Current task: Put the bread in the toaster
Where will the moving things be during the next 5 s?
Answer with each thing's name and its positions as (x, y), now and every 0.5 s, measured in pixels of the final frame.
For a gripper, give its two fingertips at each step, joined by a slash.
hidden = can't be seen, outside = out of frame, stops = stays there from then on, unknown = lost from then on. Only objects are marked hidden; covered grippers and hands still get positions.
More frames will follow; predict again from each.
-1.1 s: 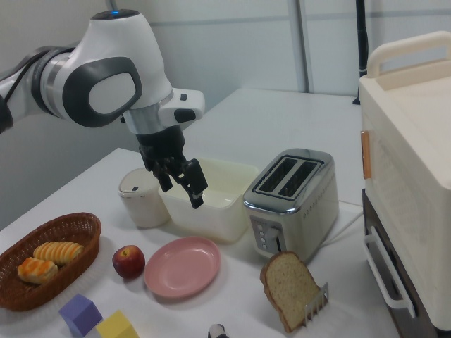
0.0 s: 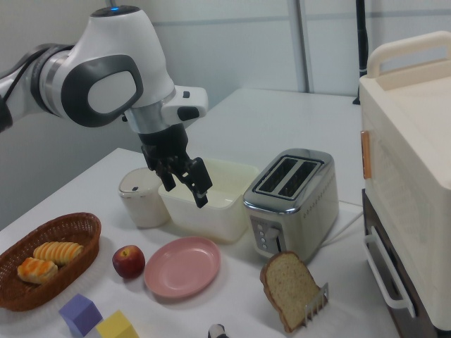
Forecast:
slice of brown bread: (292, 290) (292, 290) (292, 290) (292, 290) (292, 290) (295, 282) (301, 259) (307, 236) (298, 200) (277, 155) (269, 149)
gripper: (204, 204)/(174, 190) (242, 229)/(214, 215) (259, 253)/(230, 239) (281, 272)/(252, 258) (289, 284)/(260, 270) (284, 280)/(274, 276) (284, 275)/(279, 273) (296, 241)/(292, 239) (291, 175)/(286, 174) (263, 146)/(259, 145) (244, 139)/(240, 137)

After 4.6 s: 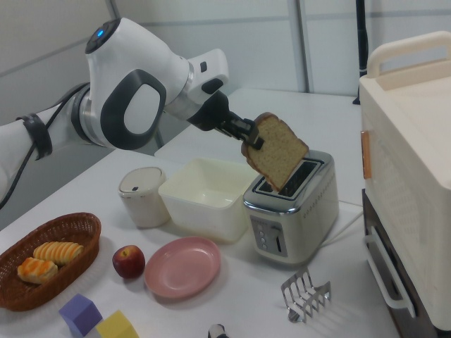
slice of brown bread: (275, 150) (268, 149) (262, 149) (266, 150) (270, 151) (274, 153) (272, 156) (271, 160) (275, 168) (280, 177) (281, 180)
gripper: (261, 145)/(257, 144) (243, 137)/(239, 136) (249, 144)/(245, 143) (253, 146)/(249, 145) (259, 148)/(255, 147) (262, 148)/(258, 147) (260, 151)/(257, 150) (259, 157)/(255, 156) (263, 161)/(253, 159) (269, 162)/(242, 156) (233, 179)/(208, 170)

